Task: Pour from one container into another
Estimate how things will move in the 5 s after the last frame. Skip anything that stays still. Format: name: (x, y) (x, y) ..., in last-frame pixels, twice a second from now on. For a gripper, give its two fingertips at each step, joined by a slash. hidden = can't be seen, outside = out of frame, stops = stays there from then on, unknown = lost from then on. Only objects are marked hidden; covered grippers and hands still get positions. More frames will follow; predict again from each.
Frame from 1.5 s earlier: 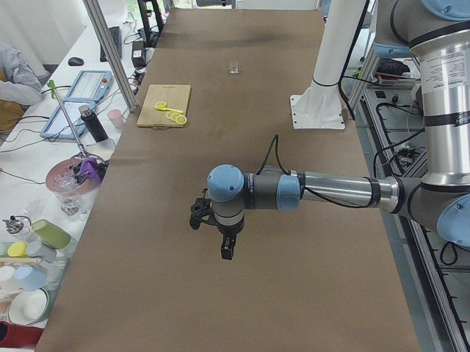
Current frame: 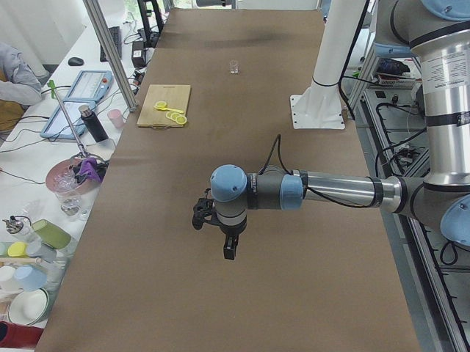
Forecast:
robot's right gripper: (226, 8)/(228, 2) (226, 8)/(228, 2) (226, 8)/(228, 2) (226, 8)/(228, 2) (225, 8)/(227, 2) (219, 11)/(220, 5) (210, 19)/(207, 15) (209, 31)/(204, 28) (213, 36)/(204, 33) (221, 43)/(210, 41) (227, 46)/(214, 45)

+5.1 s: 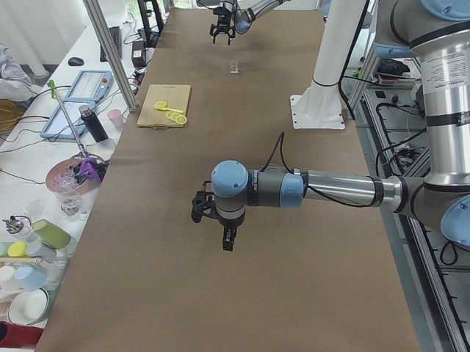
robot's left gripper: (230, 245)/(235, 219) (227, 239)/(230, 213) (217, 220)/(227, 198) (203, 185)/(218, 173) (207, 158)/(224, 150) (209, 147)/(224, 140) (223, 144)/(233, 136) (247, 151)/(253, 139) (259, 161)/(263, 147) (256, 166)/(260, 152) (246, 182)/(248, 167)
robot's right gripper: (229, 47)/(215, 45) (240, 53)/(226, 53) (244, 59)/(231, 59) (242, 61)/(229, 61) (241, 64)/(227, 65) (240, 66)/(227, 66) (241, 68)/(227, 68) (240, 69)/(227, 70) (240, 70)/(229, 71) (237, 70)/(230, 70) (232, 64)/(225, 64)

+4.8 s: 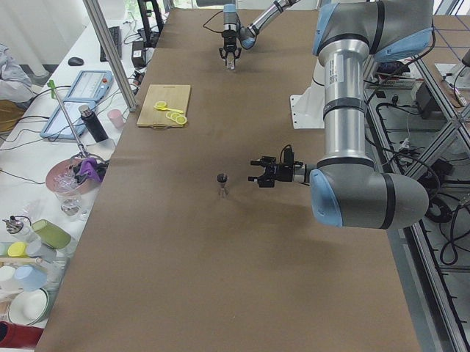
small clear glass cup: (231, 64) (225, 58) (219, 52) (216, 48) (214, 45) (211, 41) (211, 41) (211, 41) (212, 39) (214, 33) (217, 29)
steel jigger: (222, 186) (222, 186) (222, 186) (222, 186) (222, 186) (222, 186) (223, 170) (224, 148) (225, 128) (229, 113) (228, 101)
robot's left gripper: (248, 178)/(251, 163) (238, 188)/(239, 173) (230, 187)/(230, 172) (224, 190)/(223, 175) (221, 189)/(220, 175) (220, 192)/(219, 180) (219, 186)/(218, 181) (219, 163)/(219, 158) (222, 127)/(222, 124) (225, 112)/(226, 108) (225, 107)/(225, 104)
robot's right gripper: (235, 67)/(228, 67) (227, 58)/(219, 58) (223, 55)/(215, 55) (221, 53)/(213, 53) (217, 49)/(209, 48) (216, 45)/(208, 44) (216, 45)/(208, 45) (216, 46)/(209, 46) (217, 44)/(209, 44) (218, 37)/(210, 36) (223, 31)/(215, 31)

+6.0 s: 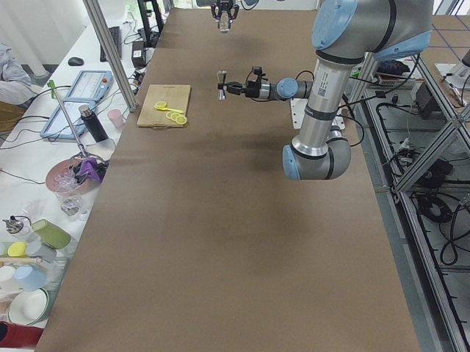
small clear glass cup: (225, 26) (226, 29) (227, 31) (228, 33) (228, 34) (225, 35) (222, 37) (217, 39) (213, 41) (208, 44) (206, 45)
steel jigger: (222, 85) (216, 84) (211, 83) (207, 82) (210, 81) (211, 83) (211, 84) (210, 87) (208, 90) (205, 93) (204, 89)
robot's left gripper: (218, 87)/(218, 86) (209, 87)/(209, 86) (202, 85)/(202, 85) (204, 82)/(203, 81) (207, 83)/(207, 81) (208, 85)/(208, 83) (208, 87)/(208, 85) (209, 90)/(208, 88) (208, 97)/(208, 95) (204, 97)/(204, 96) (200, 93)/(201, 91)
robot's right gripper: (230, 31)/(221, 30) (232, 35)/(223, 35) (233, 38)/(224, 38) (233, 37)/(224, 37) (234, 38)/(225, 39) (234, 39)/(225, 40) (229, 41)/(220, 41) (224, 43)/(214, 43) (217, 45)/(208, 46) (214, 47)/(205, 48) (212, 49)/(203, 49)

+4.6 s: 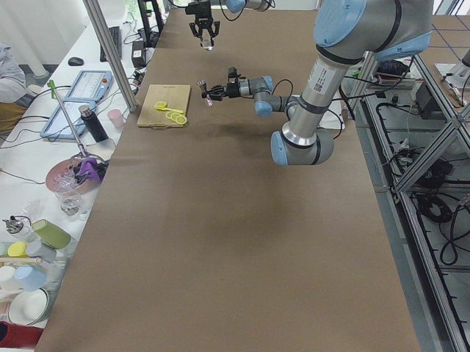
small clear glass cup: (207, 44) (205, 45) (204, 47) (203, 51) (203, 54) (202, 56) (202, 57) (205, 59) stops
steel jigger: (205, 93) (204, 88) (204, 85) (207, 83) (209, 82) stops
robot's left gripper: (203, 97)/(203, 95) (200, 92)/(201, 90) (201, 88)/(201, 86) (202, 86)/(203, 84) (205, 85)/(206, 83) (209, 85)/(209, 83) stops
robot's right gripper: (213, 48)/(204, 48) (212, 49)/(203, 49) (209, 52)/(200, 52) (207, 54)/(198, 55) (209, 58)/(199, 59) (209, 59)/(199, 61) (208, 61)/(199, 62) (210, 63)/(201, 65) (213, 64)/(204, 66) stops

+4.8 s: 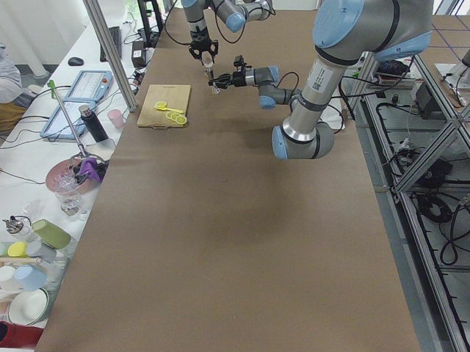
small clear glass cup: (208, 61) (207, 60) (206, 60) (207, 61) (206, 61) (205, 58) (203, 54) (200, 46) (204, 33) (209, 21) (215, 21)
steel jigger: (212, 81) (212, 81) (212, 81) (212, 82) (212, 82) (212, 82) (212, 83) (211, 85) (209, 94) (208, 105) (208, 129)
robot's left gripper: (209, 84)/(210, 82) (209, 84)/(210, 82) (209, 84)/(210, 83) (209, 85)/(210, 83) (209, 85)/(210, 83) (209, 85)/(210, 83) (209, 85)/(210, 84) (209, 87)/(209, 85) (206, 100)/(207, 98) (204, 106)/(206, 105) (203, 131)/(205, 129)
robot's right gripper: (214, 64)/(205, 66) (212, 65)/(203, 67) (212, 63)/(203, 65) (213, 63)/(205, 67) (213, 62)/(204, 65) (212, 61)/(203, 65) (209, 58)/(200, 61) (205, 50)/(196, 52) (207, 37)/(197, 38) (215, 26)/(206, 27) (221, 25)/(212, 25)

